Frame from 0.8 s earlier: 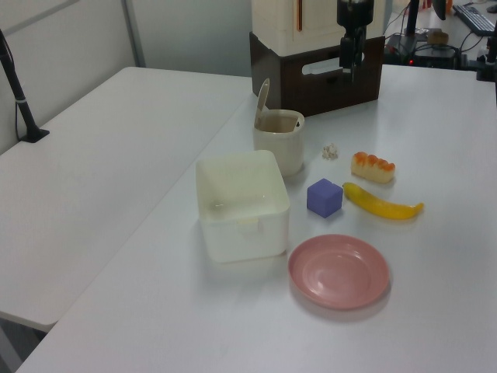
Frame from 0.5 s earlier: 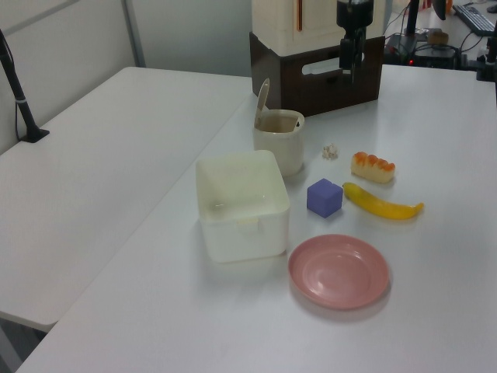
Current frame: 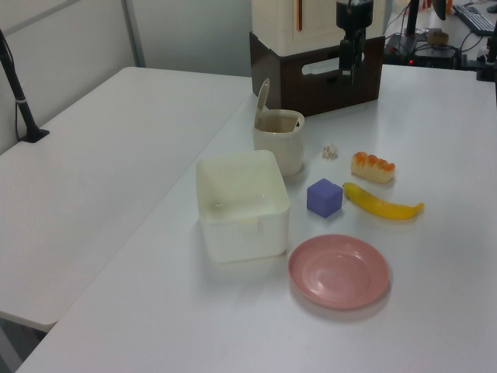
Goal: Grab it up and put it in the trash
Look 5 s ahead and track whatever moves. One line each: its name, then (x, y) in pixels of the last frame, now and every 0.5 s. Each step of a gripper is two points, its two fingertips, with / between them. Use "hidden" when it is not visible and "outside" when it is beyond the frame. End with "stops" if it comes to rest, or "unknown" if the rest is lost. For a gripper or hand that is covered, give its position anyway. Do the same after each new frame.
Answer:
crumpled white paper ball: (330, 152) (330, 152) (330, 152) (330, 152) (330, 152) (330, 152) (330, 153) (335, 133) (313, 91) hidden hidden
gripper: (356, 67)/(347, 83) (357, 64)/(348, 81) (357, 65)/(348, 81) (354, 71)/(344, 87) (346, 101)/(336, 117) (334, 130)/(327, 147) (328, 146)/(326, 156) (332, 138)/(332, 141) (319, 77)/(318, 80) (289, 89)/(280, 99) (306, 88)/(293, 102)

